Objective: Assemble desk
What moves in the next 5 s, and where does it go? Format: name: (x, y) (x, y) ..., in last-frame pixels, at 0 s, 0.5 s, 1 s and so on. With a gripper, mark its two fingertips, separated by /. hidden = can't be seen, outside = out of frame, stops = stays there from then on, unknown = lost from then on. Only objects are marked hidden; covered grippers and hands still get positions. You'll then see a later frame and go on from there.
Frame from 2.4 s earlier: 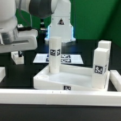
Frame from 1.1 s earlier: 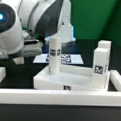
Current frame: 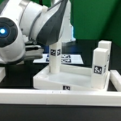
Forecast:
white desk leg: (17, 57) (15, 56) (12, 55) (12, 53) (12, 51) (14, 50) (19, 43) (19, 41) (27, 40) (29, 41) (33, 43)
gripper: (8, 61)/(24, 60) (12, 61)/(20, 60) (10, 60)/(17, 59) (8, 51)/(16, 50) (7, 53)/(16, 51) (9, 45)/(18, 44) (12, 38)/(21, 37) (12, 28)/(22, 28) (25, 27)/(35, 27) (23, 27)/(33, 27) (31, 25)/(42, 25)

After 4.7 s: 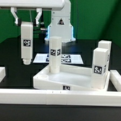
white desk leg: (27, 42) (38, 43) (40, 46) (42, 50) (45, 54) (44, 55) (44, 55) (44, 58) stops
white desk top with attached legs: (72, 78) (72, 78) (72, 78) (72, 78) (72, 78) (72, 78) (72, 78) (71, 78) (70, 78) stops
gripper: (22, 26)/(33, 26) (33, 25)/(44, 25) (34, 28)/(46, 28) (39, 35)/(50, 36) (39, 38)/(51, 38) (38, 38)/(49, 38) (39, 39)/(50, 40) (39, 42)/(50, 43) (39, 42)/(50, 43) (32, 41)/(56, 43) (26, 35)/(51, 36)

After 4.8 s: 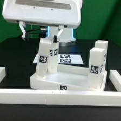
white desk leg: (44, 58) (44, 58) (44, 58) (44, 58) (44, 58) (43, 58) (41, 58) (41, 58) (40, 57) (41, 58) (42, 58)
white desk top with attached legs: (69, 78) (69, 78) (69, 78) (69, 78) (69, 78) (69, 78) (69, 78) (70, 78) (70, 78) (71, 78) (72, 78)
gripper: (28, 39)/(52, 42) (28, 35)/(53, 36) (31, 39)/(55, 38) (30, 40)/(53, 39) (30, 44)/(54, 43) (34, 43)/(48, 43) (36, 43)/(47, 43) (36, 43)/(47, 43) (36, 42)/(43, 44) (38, 42)/(42, 45) (40, 42)/(41, 45)

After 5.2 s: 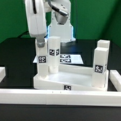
white desk leg: (42, 58) (45, 59) (45, 59) (45, 59) (45, 59) (45, 59) (45, 59) (46, 59) (46, 60) stops
white desk top with attached legs: (72, 78) (72, 78) (72, 78) (72, 78) (72, 78) (73, 78) (73, 78) (74, 78) stops
gripper: (41, 42)/(41, 46) (41, 41)/(50, 48) (37, 42)/(53, 47) (35, 44)/(57, 47) (34, 47)/(58, 47) (40, 47)/(50, 47) (40, 47)/(51, 47) (40, 47)/(49, 48) (40, 46)/(46, 49) (42, 46)/(44, 49) (42, 45)/(49, 51)

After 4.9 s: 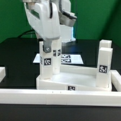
gripper: (41, 45)/(46, 50) (41, 45)/(53, 51) (37, 47)/(57, 50) (34, 49)/(58, 50) (35, 50)/(54, 49) (39, 50)/(50, 50) (38, 50)/(49, 50) (39, 50)/(47, 51) (43, 49)/(46, 52) (42, 49)/(49, 53) (39, 49)/(55, 53)

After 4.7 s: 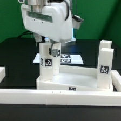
gripper: (40, 48)/(53, 54) (37, 49)/(56, 53) (34, 51)/(58, 51) (33, 52)/(57, 51) (40, 51)/(50, 51) (40, 51)/(50, 51) (42, 51)/(50, 53) (43, 51)/(47, 53) (39, 51)/(51, 55) (37, 51)/(57, 54) (35, 53)/(59, 53)

